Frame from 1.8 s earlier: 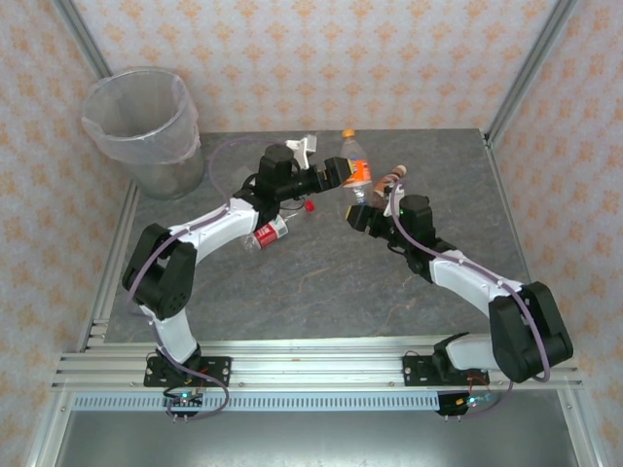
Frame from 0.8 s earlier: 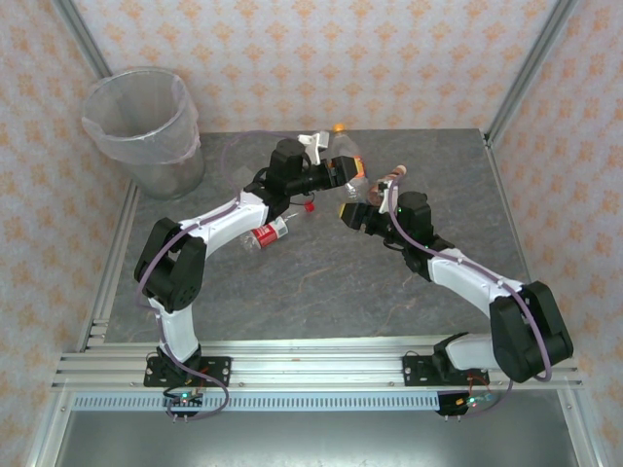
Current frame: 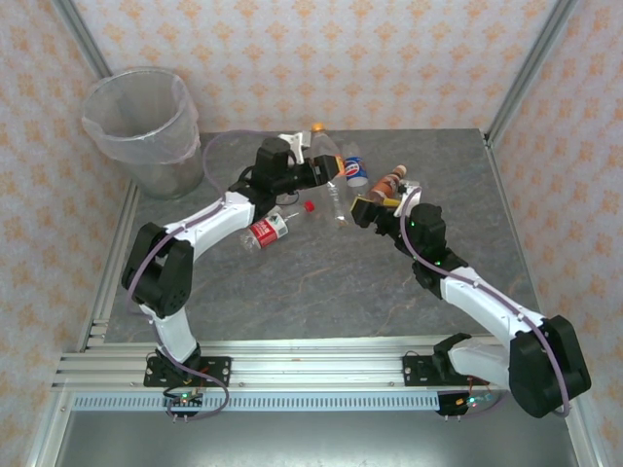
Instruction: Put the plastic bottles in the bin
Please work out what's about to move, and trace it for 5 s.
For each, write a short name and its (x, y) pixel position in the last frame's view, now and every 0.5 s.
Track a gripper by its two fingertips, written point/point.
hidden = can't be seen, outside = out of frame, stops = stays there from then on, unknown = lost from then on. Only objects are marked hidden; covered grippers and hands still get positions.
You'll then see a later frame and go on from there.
orange-label soda bottle: (330, 173) (290, 163) (247, 131) (200, 86) (173, 64) (152, 65) (150, 89) (156, 112) (148, 118) stops
robot's left gripper: (326, 167)/(338, 164) (282, 156)/(298, 153) (237, 118)/(256, 115) (185, 70)/(209, 68) (136, 23)/(162, 18) (121, 57)/(143, 49) (128, 76)/(152, 66) (127, 83)/(161, 66) (146, 79)/(180, 63) (174, 80)/(212, 71) (218, 118)/(255, 116)
robot's right gripper: (357, 199)/(384, 201) (373, 196)/(402, 203) (375, 195)/(404, 203) (378, 195)/(408, 203) (379, 194)/(409, 204) (379, 195)/(409, 204) (379, 195)/(409, 204) (379, 196)/(409, 205) (379, 197)/(408, 206) (376, 200)/(406, 210) (376, 201)/(405, 212)

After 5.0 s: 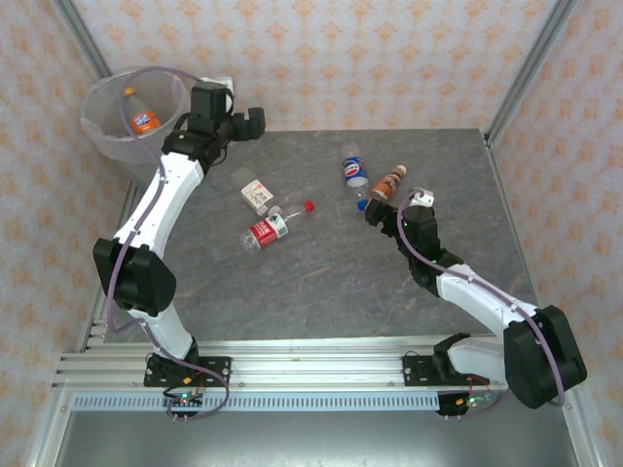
clear bottle with red cap and label: (274, 228) (274, 228) (275, 229) (276, 230) (277, 231) (280, 232) (283, 232) (282, 224) (277, 207) (269, 188) (249, 159)
robot's left gripper: (217, 117)/(255, 115) (237, 165)/(273, 168) (241, 198)/(276, 206) (252, 215)/(282, 228) (265, 227)/(291, 241) (269, 226)/(291, 242) (275, 226)/(294, 239) (277, 226)/(293, 236) (282, 211)/(297, 218) (266, 184)/(282, 188) (242, 152)/(260, 154)
robot's right gripper: (376, 201)/(405, 212) (374, 205)/(404, 215) (374, 206)/(404, 216) (375, 205)/(405, 216) (377, 205)/(406, 217) (376, 206)/(406, 218) (377, 206)/(407, 218) (366, 205)/(395, 212) (359, 209)/(388, 213) (351, 210)/(378, 210) (322, 218)/(350, 208)

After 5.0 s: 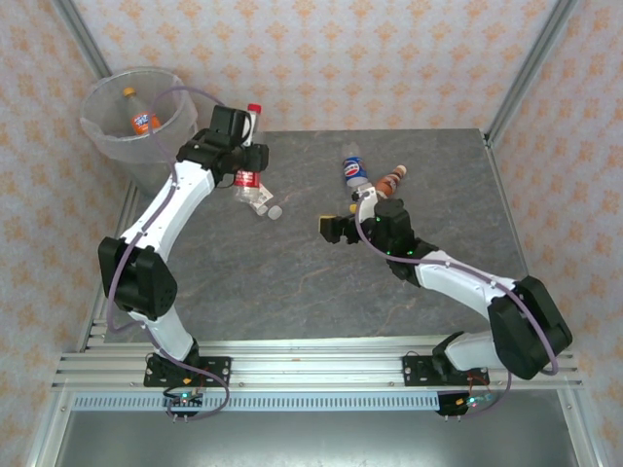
clear bottle with red cap and label: (249, 159) (216, 112) (169, 83) (158, 65) (154, 66) hidden hidden hidden (158, 111) stops
robot's left gripper: (243, 153)/(260, 155) (205, 107)/(225, 106) (148, 73)/(170, 69) (135, 58)/(156, 53) (135, 65)/(157, 58) (130, 73)/(158, 59) (137, 81)/(171, 64) (168, 82)/(205, 69) (191, 118)/(228, 105) (193, 136)/(229, 124) (193, 139)/(229, 127)
robot's right gripper: (322, 218)/(350, 208) (307, 219)/(336, 206) (309, 221)/(339, 209) (314, 223)/(344, 211) (318, 223)/(349, 212) (319, 224)/(350, 212) (321, 223)/(352, 211) (339, 212)/(373, 208) (378, 191)/(409, 203) (383, 175)/(409, 194) (377, 181)/(397, 197)

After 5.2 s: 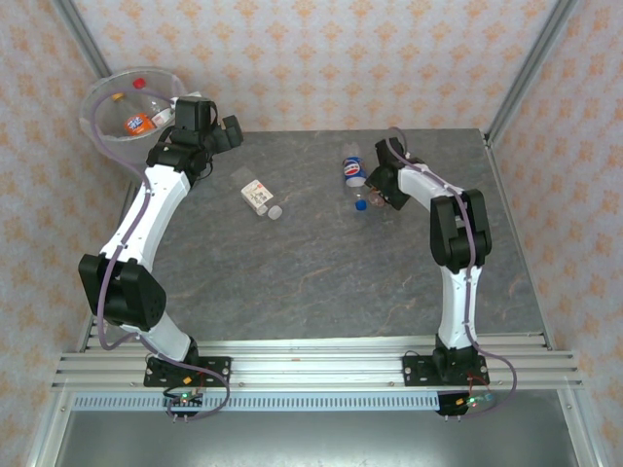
brown coffee bottle: (386, 186) (387, 188) (393, 198) (395, 186) (372, 182) (349, 179) (340, 178) (335, 178) (333, 179) (322, 183) (294, 183)
robot's left gripper: (193, 139)/(229, 127) (194, 143)/(230, 131) (199, 143)/(234, 132) (225, 149)/(256, 138) (278, 158)/(305, 151) (315, 164)/(340, 159) (330, 159)/(351, 155) (335, 162)/(347, 159) (335, 162)/(344, 160) (325, 160)/(335, 158) (289, 155)/(300, 154)
robot's right gripper: (375, 185)/(394, 200) (377, 190)/(390, 200) (383, 201)/(397, 210) (383, 198)/(396, 205) (359, 190)/(371, 194) (337, 198)/(348, 198) (329, 201)/(340, 200) (324, 200)/(335, 198) (321, 201)/(341, 197) (340, 194)/(369, 191) (368, 191)/(399, 200)

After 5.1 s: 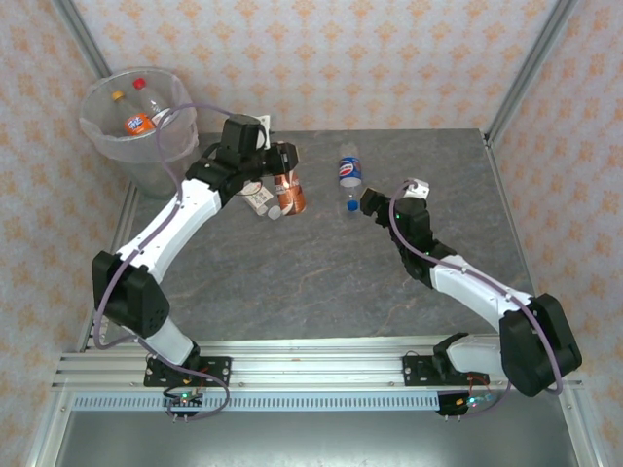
brown coffee bottle: (287, 183) (258, 178) (220, 151) (193, 117) hidden hidden hidden hidden (127, 151) stops
robot's left gripper: (283, 155)/(294, 154) (249, 147)/(262, 145) (204, 116)/(219, 114) (173, 82)/(188, 79) (111, 53)/(127, 49) (78, 69)/(92, 65) (60, 80)/(98, 67) (97, 79)/(136, 68) (150, 105)/(187, 88) (196, 155)/(228, 136) (232, 178)/(261, 160)
robot's right gripper: (372, 191)/(402, 201) (378, 195)/(406, 209) (376, 197)/(404, 211) (377, 199)/(405, 213) (378, 198)/(407, 212) (378, 198)/(407, 212) (379, 197)/(407, 212) (378, 198)/(406, 212) (377, 198)/(405, 212) (373, 198)/(401, 210) (353, 200)/(380, 208)

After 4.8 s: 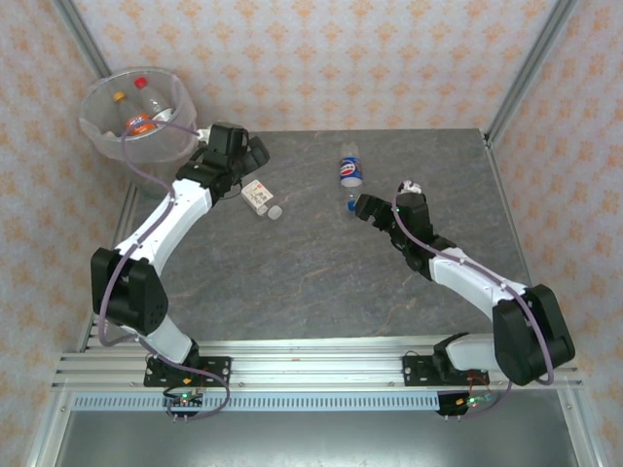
clear bottle with white cap and label: (255, 193) (255, 193) (255, 193) (255, 193) (255, 194) (254, 195) (257, 191) (256, 178) (247, 154) (224, 131) (204, 122)
robot's left gripper: (225, 168)/(256, 150) (235, 194)/(264, 177) (240, 196)/(267, 181) (238, 200)/(265, 185) (243, 202)/(263, 192) (243, 201)/(262, 194) (249, 196)/(268, 190) (248, 179)/(269, 173) (242, 155)/(265, 151) (213, 128)/(237, 122) (162, 102)/(188, 92)
robot's right gripper: (363, 199)/(391, 210) (343, 206)/(371, 211) (330, 211)/(360, 212) (330, 213)/(360, 213) (332, 212)/(363, 212) (336, 208)/(367, 210) (340, 205)/(371, 209) (342, 204)/(373, 209) (337, 202)/(368, 207) (337, 201)/(366, 201) (340, 201)/(370, 201)

